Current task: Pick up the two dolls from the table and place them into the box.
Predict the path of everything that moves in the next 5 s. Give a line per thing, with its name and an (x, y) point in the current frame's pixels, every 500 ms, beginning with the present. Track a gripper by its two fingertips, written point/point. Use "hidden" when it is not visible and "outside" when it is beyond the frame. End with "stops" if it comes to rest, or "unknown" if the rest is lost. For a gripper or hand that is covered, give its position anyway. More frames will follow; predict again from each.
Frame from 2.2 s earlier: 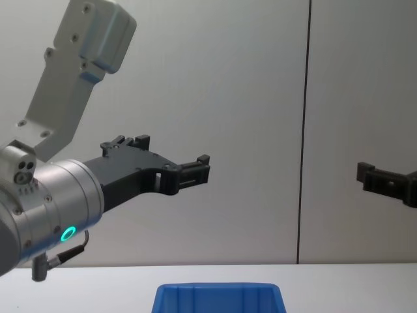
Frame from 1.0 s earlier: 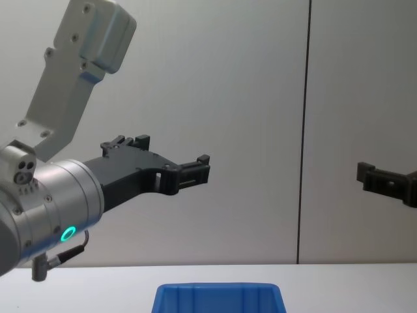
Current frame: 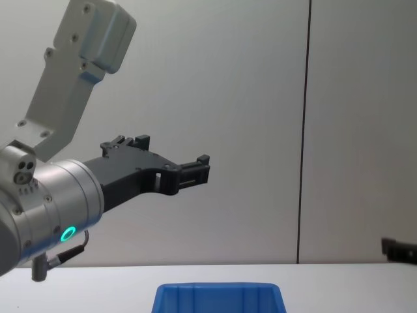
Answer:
right gripper: (385, 248)/(416, 235) (390, 293)/(416, 284) outside outside outside outside outside outside (248, 263)/(270, 246) (241, 283)/(273, 260) (248, 297)/(290, 271)

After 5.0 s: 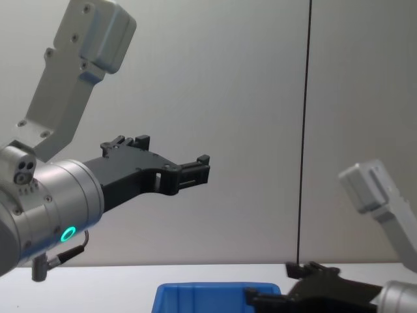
brown toy lion: hidden hidden hidden hidden hidden hidden (337, 308) (321, 283) (268, 261) hidden hidden
right gripper: (248, 297)/(290, 271) (304, 312)/(351, 296) (339, 312)/(381, 312) outside outside outside outside (323, 306)/(342, 304) (271, 276)/(291, 265) (236, 276)/(270, 256) (252, 276)/(297, 253)

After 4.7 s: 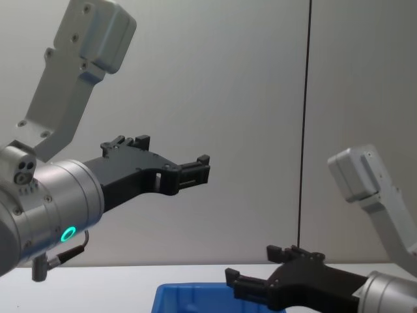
left gripper: (205, 168)/(145, 146) (205, 168)/(145, 146) (200, 173)/(140, 152) (176, 191)/(114, 175) (147, 230)/(82, 222) (124, 287)/(65, 282) outside outside outside outside outside
right gripper: (229, 278)/(270, 254) (267, 274)/(315, 252) (313, 270)/(366, 252) (334, 269)/(389, 252) (339, 269)/(395, 252) stops

